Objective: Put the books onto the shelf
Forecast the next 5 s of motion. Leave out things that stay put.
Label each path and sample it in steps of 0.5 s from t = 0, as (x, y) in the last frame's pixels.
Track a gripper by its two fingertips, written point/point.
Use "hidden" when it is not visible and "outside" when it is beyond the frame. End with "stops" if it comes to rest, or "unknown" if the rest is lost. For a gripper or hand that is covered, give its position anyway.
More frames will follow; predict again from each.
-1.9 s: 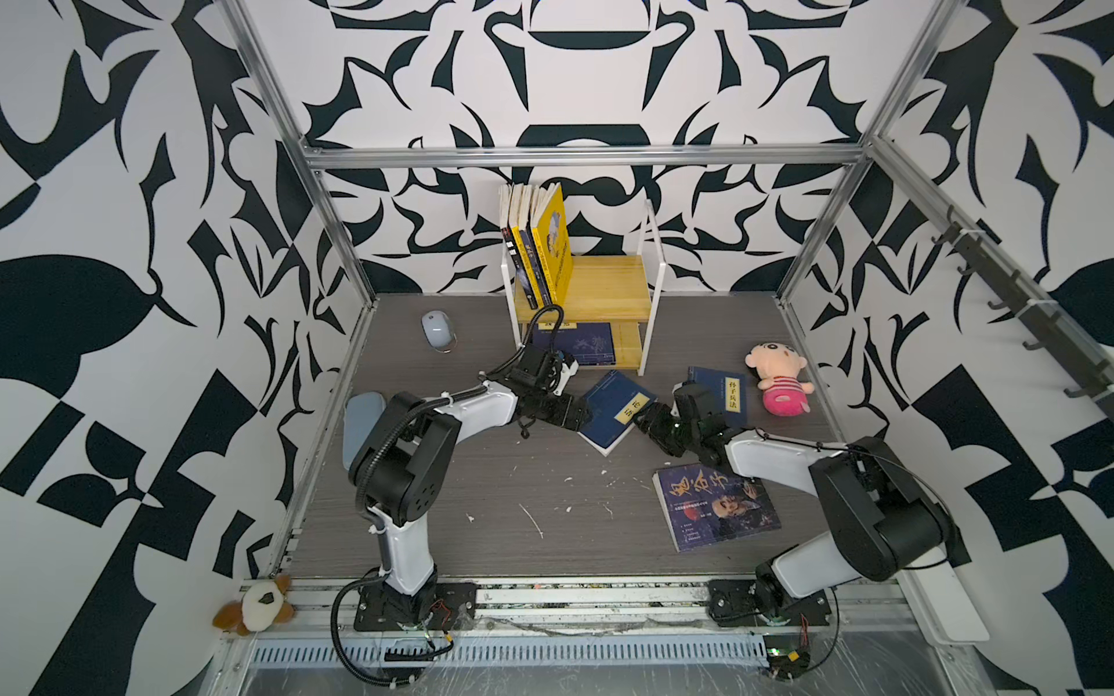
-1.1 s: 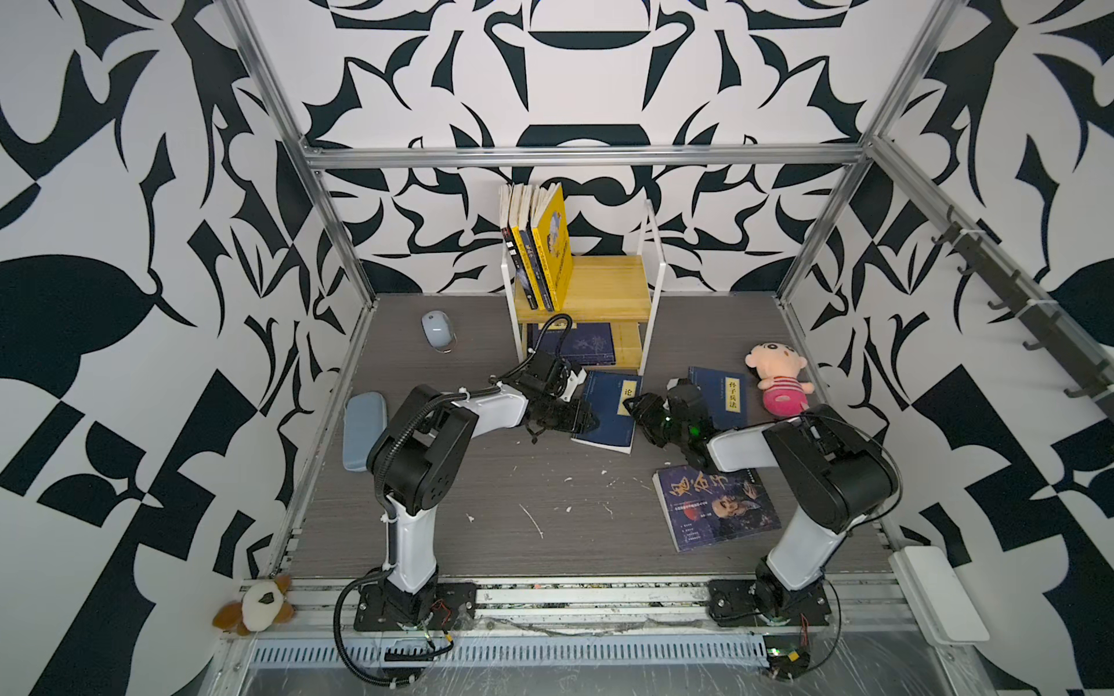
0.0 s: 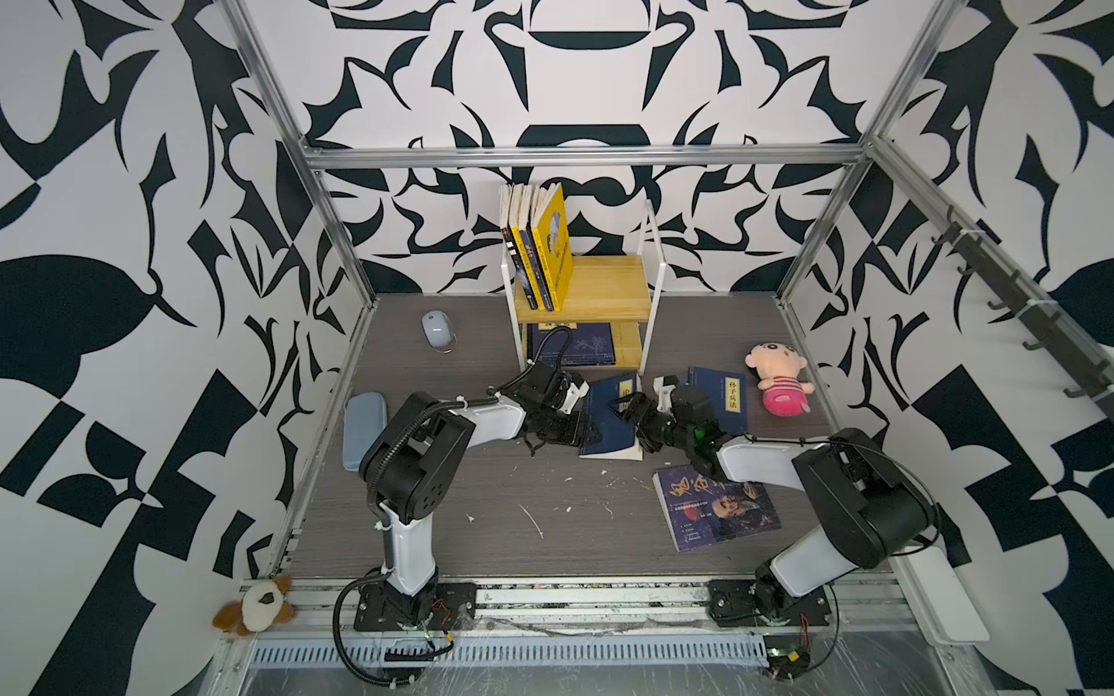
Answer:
blue book with yellow label: (609, 414) (606, 417) (593, 413) (578, 412) (554, 426) (536, 412) (523, 398) (523, 389) (525, 385) (554, 369) (576, 354)
robot's left gripper: (581, 437)/(602, 439) (579, 438)/(602, 441) (548, 393)/(576, 404) (515, 384)/(539, 405) (527, 395)/(536, 408) (519, 391)/(521, 393) (498, 377)/(500, 376) (497, 372)/(498, 370) (484, 377)/(494, 363) (443, 375)/(471, 360) (406, 379)/(446, 368)
robot's right gripper: (608, 405)/(624, 426) (615, 421)/(617, 424) (612, 422)/(614, 422) (588, 425)/(588, 423) (566, 433)/(567, 432) (568, 426)/(578, 405) (550, 439)/(567, 404) (517, 433)/(526, 405) (528, 396)/(529, 395) (584, 371)/(584, 369) (589, 365)/(589, 363)

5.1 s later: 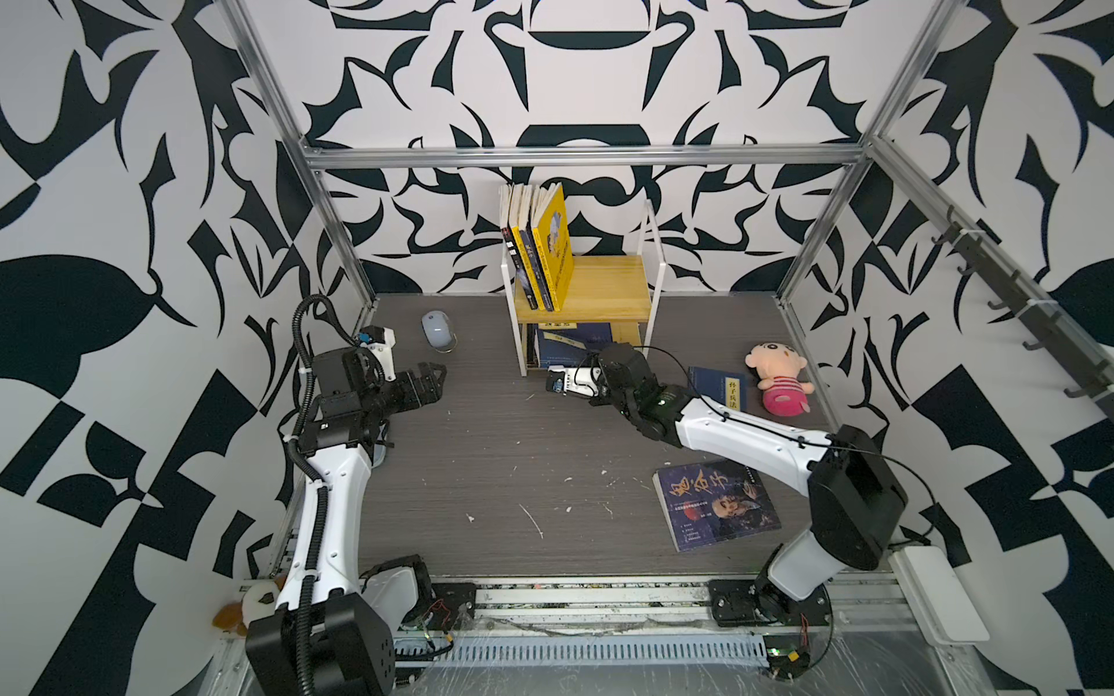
robot's right gripper: (587, 360)/(587, 359) (579, 340)/(579, 338) (577, 347)/(577, 346) (577, 353)/(577, 343) (579, 365)/(577, 349) (576, 362)/(575, 344) (573, 361)/(573, 345) (571, 358)/(572, 345) (577, 368)/(580, 348) (657, 384)/(675, 375) (726, 399)/(747, 406)

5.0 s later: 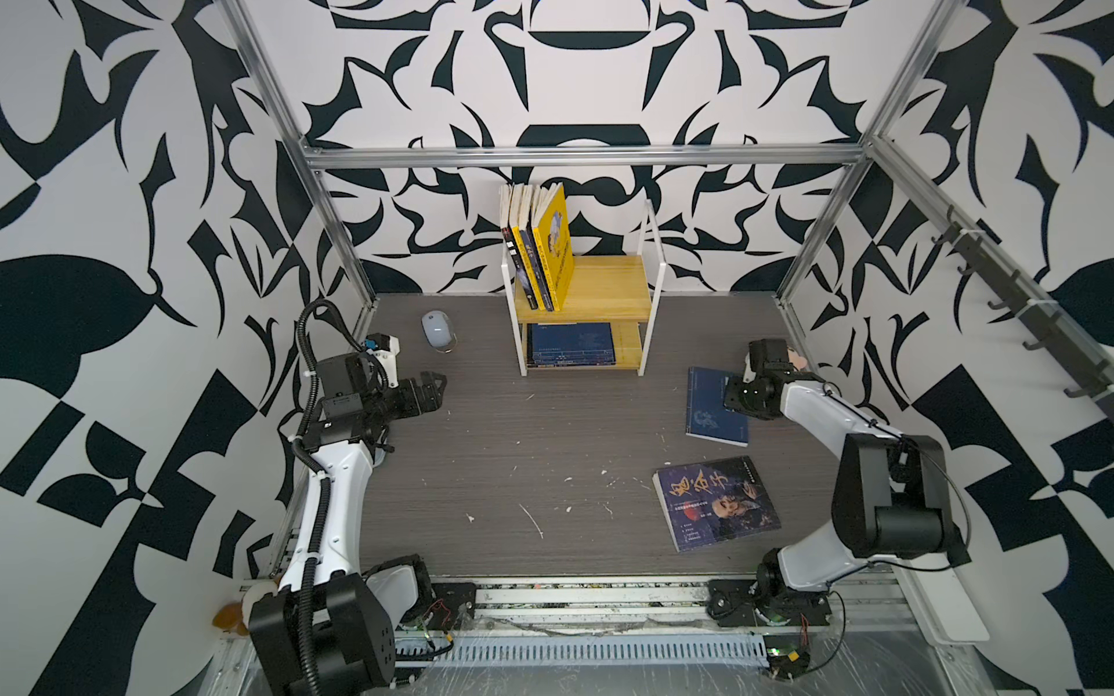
blue book with yellow label: (717, 405) (717, 405) (683, 404) (657, 406) (648, 409) (642, 413) (620, 434) (613, 445) stops
robot's left gripper: (402, 387)/(444, 379) (403, 388)/(445, 380) (406, 388)/(447, 379) (430, 390)/(467, 384) (443, 393)/(478, 389) (443, 392)/(479, 390) (458, 393)/(493, 395) (509, 411)/(538, 413) (524, 426)/(553, 426) stops
robot's right gripper: (726, 399)/(747, 406) (725, 398)/(745, 406) (684, 399)/(701, 401) (670, 414)/(688, 413) (672, 400)/(694, 403) (655, 375)/(672, 379) (616, 397)/(632, 400) (645, 410)/(668, 420) (633, 417)/(640, 422) (620, 361)/(621, 362) (636, 352)/(637, 353)

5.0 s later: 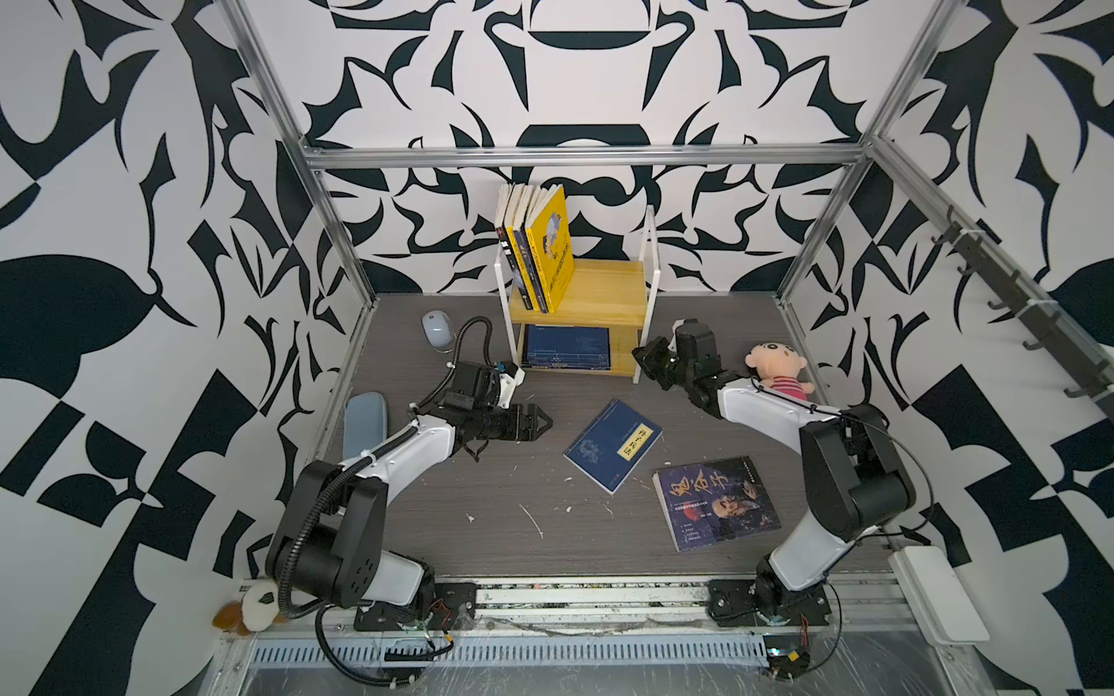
blue book with yellow label: (613, 445) (613, 445) (613, 445) (610, 444) (607, 440) (609, 437) (611, 439) (612, 441) (606, 430) (586, 432) (561, 428)
robot's left gripper: (521, 422)/(551, 423) (521, 419)/(551, 419) (564, 426)/(594, 432) (574, 437)/(601, 440) (579, 446)/(598, 446) (583, 452)/(601, 451) (583, 453)/(601, 452) (578, 453)/(604, 454) (534, 400)/(564, 414) (525, 408)/(549, 417) (536, 409)/(538, 409)
robot's right gripper: (636, 352)/(637, 353) (652, 356)/(656, 363) (648, 437)/(664, 450) (631, 440)/(646, 453) (626, 426)/(638, 436) (611, 417)/(620, 425) (614, 426)/(627, 436) (624, 434)/(625, 435) (614, 414)/(615, 414) (597, 420)/(597, 419) (574, 415)/(576, 409)

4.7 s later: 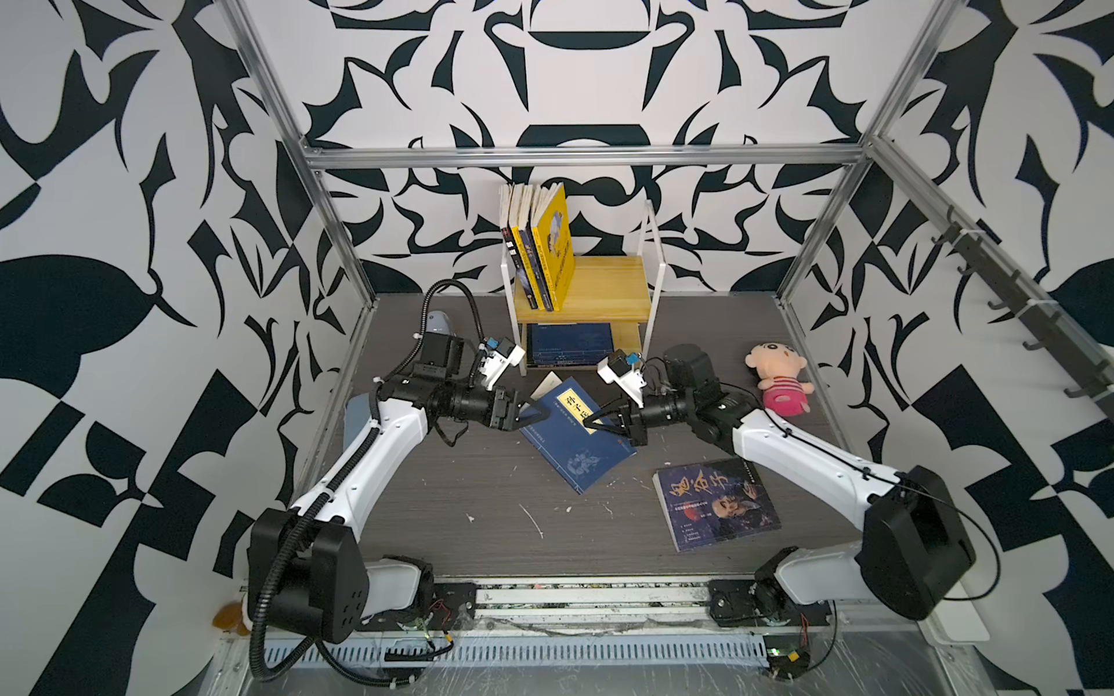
blue book with yellow label: (576, 435) (551, 423) (531, 399) (527, 398) (555, 378) (573, 358) (572, 350) stops
robot's left gripper: (533, 409)/(548, 414) (525, 411)/(527, 411) (499, 392)/(501, 389) (498, 388)/(500, 385) (469, 393)/(492, 379) (417, 391)/(458, 384) (406, 397)/(449, 390) stops
robot's right gripper: (585, 422)/(585, 421) (573, 413)/(585, 383) (527, 452)/(548, 402) (519, 408)/(525, 391) (561, 382)/(561, 380) (579, 378)/(579, 376) (574, 344)/(574, 342) (571, 349)/(571, 347) (570, 350)/(570, 349) (565, 347)/(565, 345) (571, 361)/(569, 346)

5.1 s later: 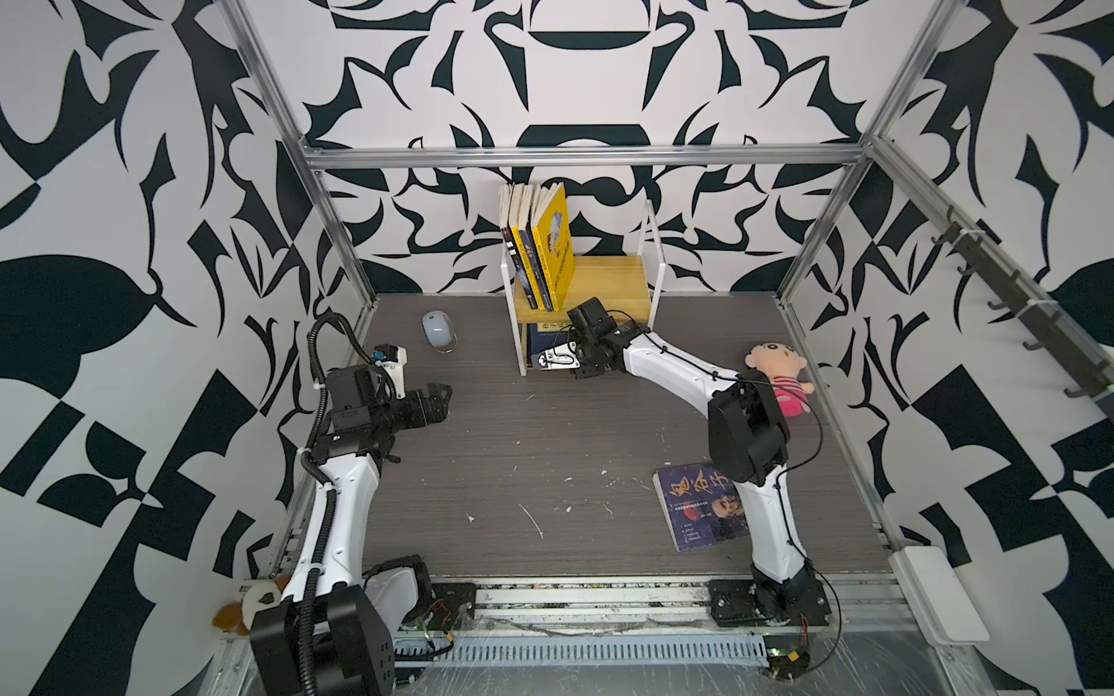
purple illustrated book: (715, 503) (715, 503) (715, 503) (715, 503) (715, 503) (715, 503) (715, 503) (715, 503) (712, 505) (700, 508) (688, 512)
robot's left gripper: (407, 395)/(449, 389) (408, 398)/(450, 392) (408, 398)/(450, 392) (407, 398)/(449, 392) (407, 398)/(449, 392) (407, 399)/(449, 393) (413, 399)/(453, 392) (430, 399)/(467, 393) (479, 408)/(511, 409) (543, 437)/(573, 447) (608, 482)/(632, 523)
robot's right gripper: (572, 363)/(570, 349) (573, 359)/(571, 347) (572, 364)/(570, 346) (572, 361)/(571, 349) (574, 353)/(573, 345) (571, 361)/(573, 342) (629, 377)/(652, 363) (716, 426)/(752, 436) (726, 460)/(765, 485) (716, 463)/(747, 490) (702, 458)/(731, 485)

